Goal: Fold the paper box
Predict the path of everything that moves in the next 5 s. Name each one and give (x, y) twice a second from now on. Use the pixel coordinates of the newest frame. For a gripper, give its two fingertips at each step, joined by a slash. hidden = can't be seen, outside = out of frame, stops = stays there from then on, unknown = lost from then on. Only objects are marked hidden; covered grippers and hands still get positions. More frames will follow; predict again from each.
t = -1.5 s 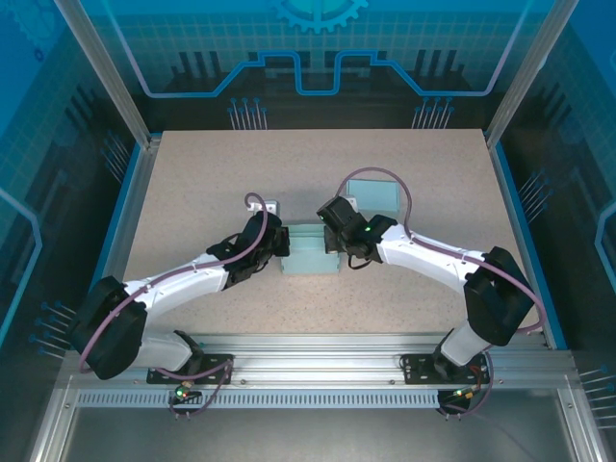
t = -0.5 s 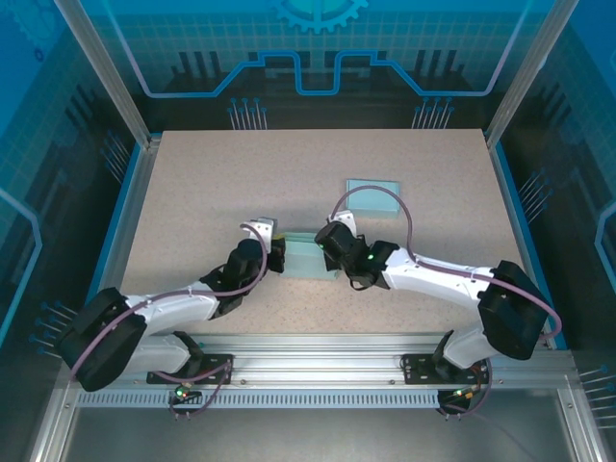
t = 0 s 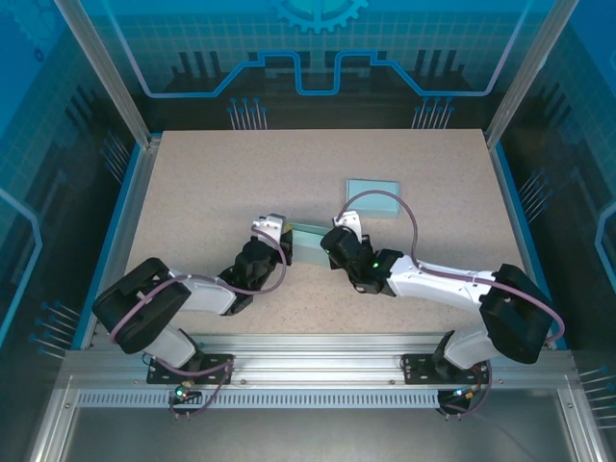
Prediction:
light blue paper box: (313, 246) (315, 247) (317, 247) (321, 247) (320, 247) (320, 245) (320, 242) (320, 239) stops
robot's left gripper: (288, 226)/(288, 226) (287, 227)/(288, 227) (294, 230)/(294, 230) (296, 229)/(297, 230) (298, 229)/(298, 229) (298, 229)/(298, 229) (296, 229)/(298, 230) (280, 233)/(297, 238) (256, 210)/(272, 207) (282, 222)/(297, 219) (289, 223)/(296, 221)
robot's right gripper: (342, 240)/(343, 240) (340, 241)/(343, 241) (336, 247)/(362, 241) (335, 247)/(360, 231) (328, 261)/(347, 230) (325, 253)/(342, 223) (328, 245)/(336, 231) (326, 239)/(333, 228) (325, 238)/(330, 230) stops

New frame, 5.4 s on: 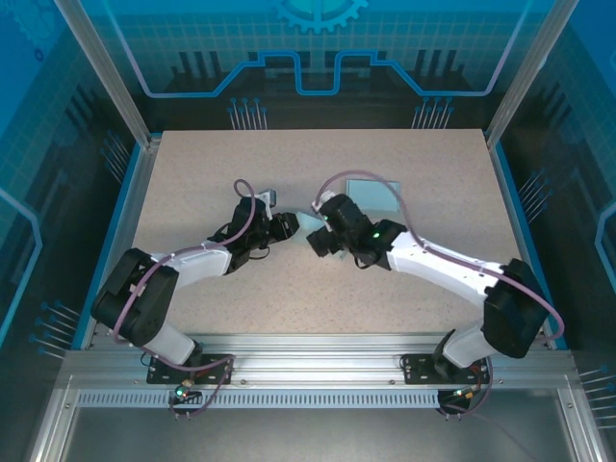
light blue paper box: (320, 236) (320, 236) (320, 235) (314, 231) (307, 229) stops
robot's left gripper: (289, 223)/(296, 221) (289, 223)/(296, 221) (289, 223)/(296, 221) (283, 225)/(288, 224) (268, 259)/(272, 257) (259, 246)/(275, 245) (199, 213)/(237, 211) (195, 220)/(230, 222) (204, 222)/(237, 225) (201, 212)/(232, 213) (201, 213)/(233, 213)
robot's right gripper: (317, 235)/(344, 217) (340, 241)/(371, 242) (341, 240)/(363, 247) (337, 233)/(348, 236) (334, 264)/(345, 264) (343, 247)/(374, 246) (404, 221)/(443, 224) (420, 234)/(457, 237) (412, 230)/(449, 229) (401, 227)/(435, 221) (391, 223)/(422, 215)

